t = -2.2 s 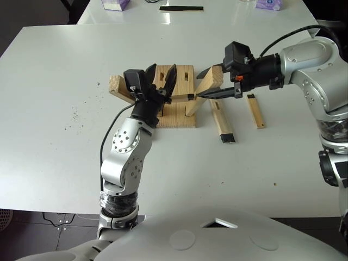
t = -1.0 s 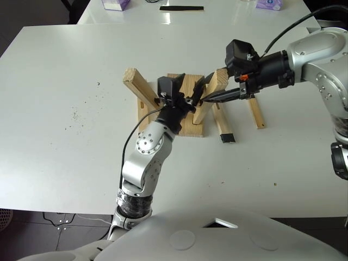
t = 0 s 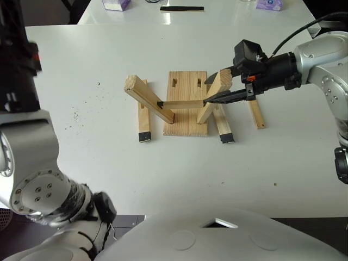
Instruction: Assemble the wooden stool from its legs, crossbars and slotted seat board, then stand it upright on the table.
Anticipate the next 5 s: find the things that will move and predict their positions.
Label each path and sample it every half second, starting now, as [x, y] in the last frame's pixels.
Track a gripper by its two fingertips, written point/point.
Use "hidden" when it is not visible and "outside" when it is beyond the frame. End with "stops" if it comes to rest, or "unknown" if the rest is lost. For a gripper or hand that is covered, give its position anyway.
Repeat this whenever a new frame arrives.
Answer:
wooden stool leg: [150, 99] [155, 96] [154, 98] [159, 97] [159, 97] [159, 97] [156, 94] [159, 97] stops
wooden stool leg: [215, 96] [219, 97] [219, 100] [223, 97] [223, 97] [223, 97] [218, 90] [222, 93] [224, 95] stops
short wooden crossbar: [182, 104] [186, 104] [186, 106] [190, 104] [190, 104] [190, 104] [186, 99] [189, 102] [192, 103] stops
left gripper: outside [136, 85]/[146, 87] [133, 79]/[135, 85] [96, 89]/[99, 89] [116, 90]/[119, 90] [94, 68]/[97, 68] [141, 86]/[146, 88] [117, 81]/[120, 82] [131, 32]/[137, 32] [148, 0]/[155, 0] [97, 0]/[105, 0]
right gripper: [204, 83]/[204, 101] [210, 83]/[210, 99] [207, 91]/[208, 110] [252, 72]/[249, 96] [248, 86]/[240, 90] [268, 89]/[265, 89] [232, 78]/[228, 80] [258, 62]/[255, 64] [242, 23]/[238, 26] [221, 0]/[217, 0] [240, 0]/[236, 0]

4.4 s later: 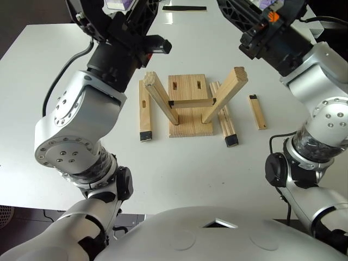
slotted wooden seat board: [189, 105] [188, 105] [187, 106] [183, 111] [182, 114] [182, 116] [182, 119] [184, 123] [186, 128] [186, 127] [186, 125]
wooden stool leg: [161, 98] [161, 98] [155, 98] [141, 99] [137, 95] [135, 90] [132, 85] [149, 77] [168, 69] [184, 67] [199, 67]
wooden stool leg: [225, 95] [225, 94] [219, 98] [205, 109] [192, 115] [178, 120] [165, 125] [151, 115] [136, 104] [143, 91] [152, 79]
short wooden crossbar: [192, 103] [192, 103] [186, 105] [173, 111] [165, 110] [157, 107] [149, 104] [152, 99] [156, 93] [166, 87] [177, 81]
wooden stool leg: [223, 114] [223, 114] [223, 114] [223, 114] [225, 114] [228, 114] [230, 113] [231, 113] stops
left gripper: [155, 0]/[162, 0] [104, 0]/[111, 0] [102, 37]/[109, 38] [158, 117]/[161, 119] [166, 132]/[167, 134] [165, 138]/[167, 140] [165, 143]/[166, 145] [159, 128]/[161, 130] [152, 110]/[154, 112] [155, 110]/[157, 112] [159, 113]/[161, 115]
right gripper: [219, 0]/[215, 0] [237, 0]/[233, 0] [235, 34]/[231, 35] [207, 108]/[206, 110] [202, 111]/[201, 114] [200, 105]/[200, 107] [199, 98]/[198, 100] [204, 109]/[203, 111] [210, 122]/[209, 124] [210, 125]/[209, 127] [209, 125]/[209, 128]

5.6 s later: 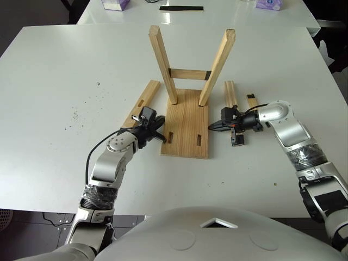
short wooden crossbar: [256, 111] [256, 111] [256, 111] [256, 111] [256, 111] [256, 111] [256, 111] [264, 84] [272, 51] [279, 11] [228, 10]
left gripper: [163, 116]/[165, 118] [140, 98]/[142, 99] [113, 84]/[116, 84] [85, 90]/[88, 90] [97, 95]/[99, 94] [96, 96]/[99, 95] [94, 93]/[96, 93] [91, 78]/[94, 78] [89, 59]/[91, 59] [92, 26]/[97, 26] [126, 0]/[137, 0]
right gripper: [209, 126]/[208, 128] [239, 112]/[234, 116] [265, 101]/[255, 106] [272, 103]/[252, 108] [271, 111]/[251, 115] [269, 116]/[251, 120] [266, 119]/[255, 121] [270, 97]/[263, 99] [277, 69]/[271, 70] [282, 35]/[276, 36] [239, 35]/[231, 39]

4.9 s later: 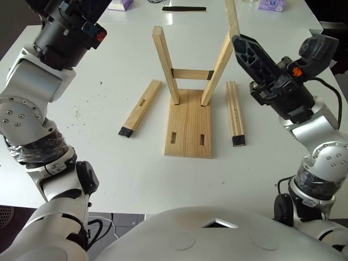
wooden stool leg: [141, 109] [141, 109] [141, 109] [141, 109] [141, 109] [141, 109] [149, 111] [154, 113] [153, 113] [155, 118] [156, 130]
short wooden crossbar: [231, 8] [218, 16] [207, 31] [196, 46] [174, 65] [136, 92] [129, 96] [141, 91] [147, 94] [149, 102] [152, 113]
left gripper: [120, 0]/[130, 0] [150, 0]/[163, 0] [160, 9]/[172, 9] [170, 18]/[181, 18] [164, 37]/[173, 40] [134, 74]/[141, 80] [130, 82]/[136, 91] [144, 78]/[148, 88] [151, 82]/[154, 91] [153, 90]/[156, 101] [157, 101]/[158, 111]
right gripper: [240, 34]/[232, 37] [234, 38]/[227, 46] [228, 53]/[222, 62] [221, 68]/[217, 78] [217, 78]/[213, 88] [219, 78]/[212, 88] [220, 79]/[212, 87] [222, 79]/[213, 86] [223, 79]/[215, 86] [225, 79]/[216, 86] [224, 84]/[215, 90]

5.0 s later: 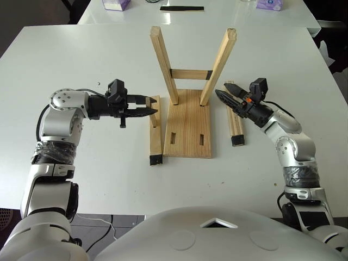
wooden stool leg: [156, 130] [155, 127] [153, 123] [154, 122] [154, 122] [154, 120] [156, 119] [156, 119] [157, 119] [156, 118] [148, 98]
short wooden crossbar: [152, 113] [150, 110] [145, 105] [146, 105] [146, 105] [145, 103] [150, 101] [150, 101] [153, 101] [150, 101] [140, 81]
left gripper: [157, 101]/[158, 111] [156, 98]/[157, 109] [132, 91]/[138, 104] [98, 24]/[114, 26] [116, 47]/[132, 42] [127, 53]/[141, 50] [51, 35]/[70, 26] [126, 115]/[147, 113] [148, 127]/[166, 126] [145, 132]/[158, 133] [138, 120]/[150, 120]
right gripper: [224, 84]/[215, 90] [226, 84]/[217, 89] [228, 91]/[219, 96] [230, 93]/[221, 97] [231, 89]/[221, 93] [226, 89]/[216, 92] [226, 99]/[216, 102] [229, 99]/[220, 102] [227, 100]/[217, 103] [235, 99]/[225, 100] [252, 81]/[242, 79]

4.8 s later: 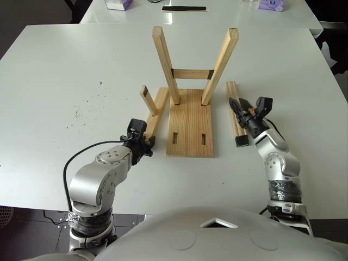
wooden stool leg: [155, 117] [146, 43] [172, 28] [196, 50] [204, 62] [207, 65] [215, 62] [224, 85] [227, 106] [225, 109] [220, 112]
short wooden crossbar: [149, 101] hidden [130, 19] [136, 32] [148, 49] [153, 53] [167, 54] [183, 86] [189, 109] [188, 114] [184, 115]
left gripper: [142, 136]/[154, 137] [137, 48]/[151, 48] [155, 50]/[169, 59] [171, 90]/[183, 107] [176, 100]/[187, 117] [177, 101]/[188, 118] [170, 100]/[180, 113] [139, 93]/[149, 96] [119, 89]/[130, 87] [124, 93]/[135, 91] [135, 100]/[146, 99]
right gripper: [239, 98]/[229, 98] [249, 32]/[238, 32] [238, 0]/[234, 0] [225, 0]/[230, 8] [216, 3]/[230, 10] [216, 2]/[228, 4] [222, 11]/[225, 20] [223, 51]/[223, 65] [222, 78]/[222, 93] [219, 84]/[219, 100] [214, 92]/[214, 110]

